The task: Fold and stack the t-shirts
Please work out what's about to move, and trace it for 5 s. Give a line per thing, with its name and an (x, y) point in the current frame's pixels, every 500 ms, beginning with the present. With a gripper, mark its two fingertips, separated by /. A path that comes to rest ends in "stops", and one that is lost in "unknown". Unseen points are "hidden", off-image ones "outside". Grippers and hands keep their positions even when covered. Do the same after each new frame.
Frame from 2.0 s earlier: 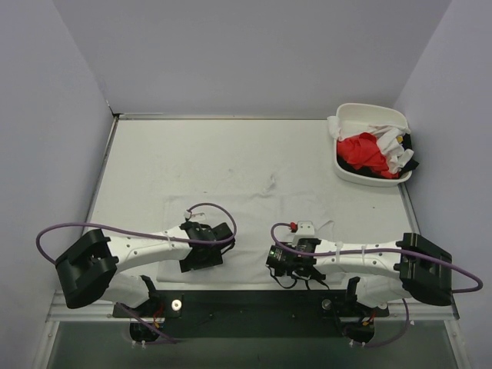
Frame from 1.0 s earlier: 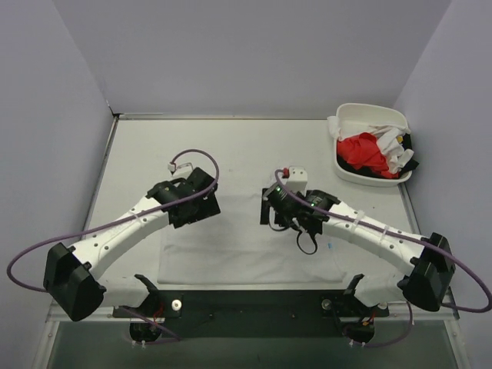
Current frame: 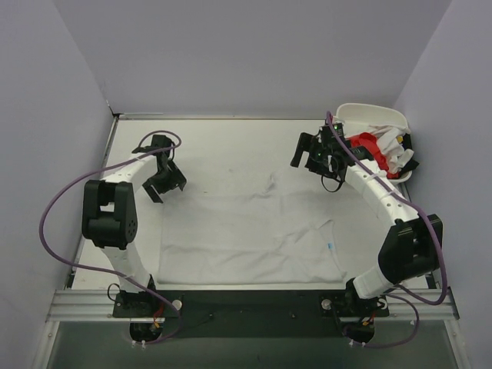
robot's left gripper: (162, 202)/(180, 190) (165, 202)/(176, 194) (168, 197)/(168, 197) stops
robot's right gripper: (292, 164)/(318, 172) (291, 165)/(317, 173) (290, 166)/(316, 173) (288, 161)/(311, 170) (284, 154)/(303, 163) (285, 160)/(298, 167) (283, 160)/(292, 164) (282, 162)/(287, 164) (285, 164)/(287, 165) (298, 169)/(299, 169) (312, 175)/(314, 176)

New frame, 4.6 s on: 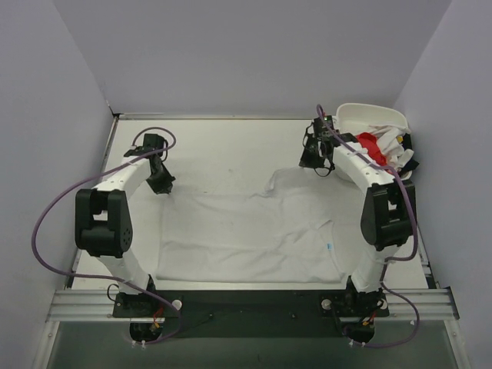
white t-shirt: (253, 231) (252, 236) (251, 242) (250, 246) (250, 249) stops
robot's left gripper: (168, 192)/(168, 192) (167, 200)/(167, 200) (166, 204)/(166, 204) (165, 207)/(165, 207) (168, 220)/(168, 220) (168, 226)/(168, 226) (167, 225)/(167, 225) (157, 222)/(174, 213) (182, 211)/(196, 205) (185, 216)/(193, 212) (169, 227)/(180, 222)
robot's right gripper: (301, 165)/(302, 165) (316, 177)/(317, 178) (326, 193)/(328, 194) (328, 214)/(330, 215) (326, 234)/(328, 235) (322, 249)/(323, 249) (320, 261)/(323, 261) (306, 245)/(335, 250) (292, 229)/(319, 232) (280, 233)/(307, 234) (278, 239)/(304, 240)

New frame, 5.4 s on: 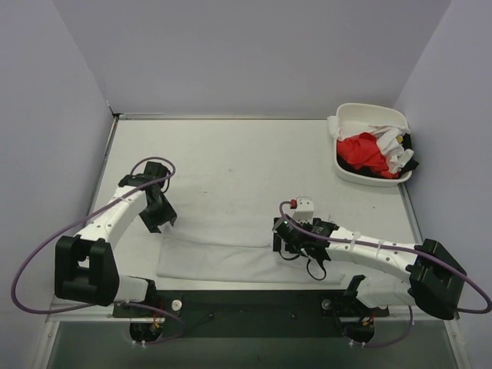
white t-shirt: (250, 251) (250, 251) (250, 251) (250, 251) (250, 251) (250, 251) (250, 251) (250, 251) (247, 246) (234, 231) (232, 208)
robot's left gripper: (160, 232)/(171, 225) (165, 233)/(173, 228) (169, 227)/(169, 227) (168, 237)/(168, 237) (158, 234)/(177, 222) (171, 222)/(189, 212) (182, 226)/(199, 217) (184, 214)/(202, 204) (181, 214)/(198, 204) (172, 212)/(189, 201) (171, 209)/(188, 199)
robot's right gripper: (279, 243)/(305, 243) (280, 244)/(306, 245) (279, 246)/(305, 247) (277, 249)/(303, 249) (246, 227)/(274, 224) (278, 219)/(305, 223) (290, 225)/(315, 233) (282, 218)/(306, 227) (275, 215)/(297, 223) (256, 182)/(275, 191) (237, 144)/(254, 156)

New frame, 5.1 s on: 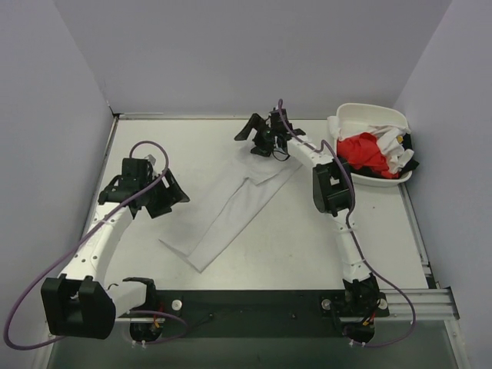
white t-shirt: (231, 204) (233, 198) (233, 198) (234, 198) (255, 202) (268, 207) stops
robot's left gripper: (171, 209)/(188, 199) (179, 202)/(196, 193) (196, 221)/(214, 213) (198, 234)/(216, 226) (236, 245)/(254, 241) (276, 257)/(294, 255) (254, 239)/(274, 237) (224, 267)/(243, 264) (234, 275)/(252, 273) (236, 277)/(252, 273) (240, 274)/(248, 271)
robot's right gripper: (236, 139)/(252, 152) (260, 118)/(274, 132) (274, 154)/(293, 156) (288, 175)/(310, 176) (288, 183)/(310, 184) (291, 188)/(314, 189) (290, 193)/(314, 195) (298, 225)/(322, 229) (300, 236)/(324, 242) stops

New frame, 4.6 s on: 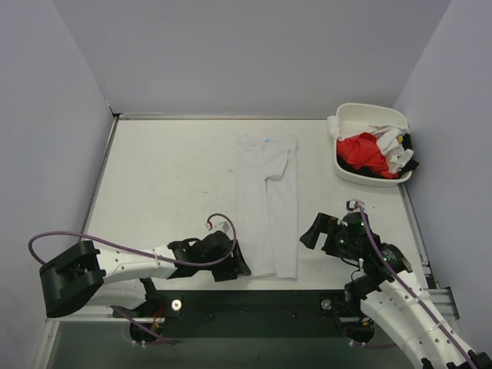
robot's left gripper: (236, 276)/(250, 272) (241, 273)/(246, 271) (242, 272)/(242, 272) (243, 271)/(243, 271) (242, 270)/(242, 270) (242, 270)/(242, 270) (242, 269)/(242, 269) (242, 269)/(242, 269) (228, 270)/(228, 270) (226, 281)/(226, 281) (229, 261)/(229, 261)
robot's right gripper: (300, 239)/(325, 246) (300, 240)/(324, 247) (292, 252)/(314, 259) (282, 264)/(302, 269) (282, 266)/(294, 270) (283, 270)/(292, 273) (286, 274)/(293, 276) (291, 275)/(292, 276) (289, 269)/(291, 269) (288, 282)/(290, 282) (287, 259)/(289, 259)

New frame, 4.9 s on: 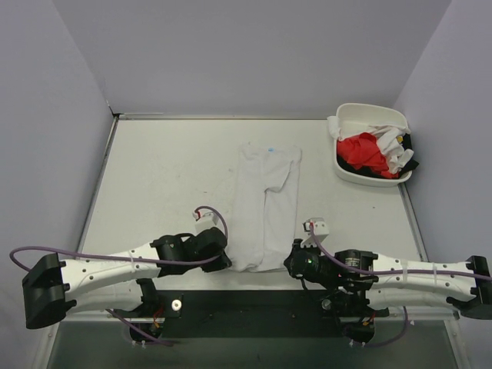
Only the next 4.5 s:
white t-shirt: (265, 209) (267, 199) (267, 197) (267, 195) stops
robot's left gripper: (230, 263)/(230, 263) (234, 239)/(234, 239) (249, 216)/(249, 216) (243, 208)/(243, 208) (243, 204)/(243, 204) (244, 199)/(244, 199) (244, 198)/(244, 198) (234, 189)/(254, 182) (241, 221)/(261, 217) (253, 219)/(269, 216)
robot's right gripper: (286, 262)/(288, 262) (292, 238)/(294, 238) (297, 225)/(299, 225) (296, 211)/(297, 211) (295, 205)/(297, 205) (295, 199)/(296, 200) (289, 197)/(295, 199) (281, 186)/(303, 192) (275, 193)/(298, 197) (269, 198)/(292, 201)

